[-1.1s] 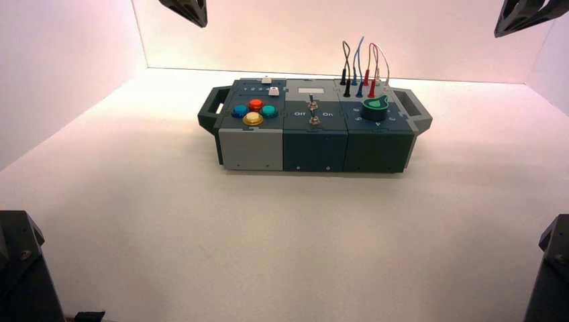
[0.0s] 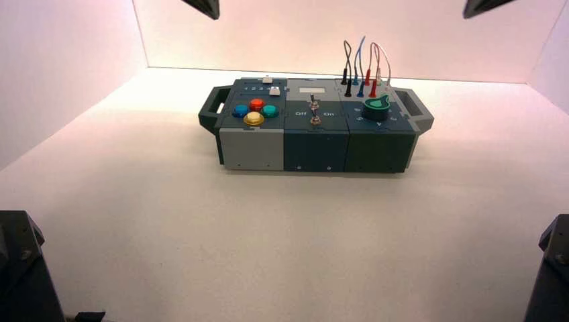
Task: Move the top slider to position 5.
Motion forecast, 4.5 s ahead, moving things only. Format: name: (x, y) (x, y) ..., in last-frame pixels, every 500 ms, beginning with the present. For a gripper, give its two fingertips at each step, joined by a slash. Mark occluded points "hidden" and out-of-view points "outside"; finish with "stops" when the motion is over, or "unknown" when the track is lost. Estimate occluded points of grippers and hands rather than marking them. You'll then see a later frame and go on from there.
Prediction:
robot's left gripper: (214, 11)/(214, 11) (229, 39)/(229, 39) (248, 60)/(248, 60) (254, 63)/(254, 63) (255, 73)/(255, 73) (266, 73)/(267, 73) (269, 75)/(269, 75) (269, 66)/(269, 66) (260, 51)/(260, 51) (257, 51)/(257, 51)
robot's right gripper: (477, 13)/(477, 13) (442, 4)/(443, 4) outside outside outside outside outside outside outside outside

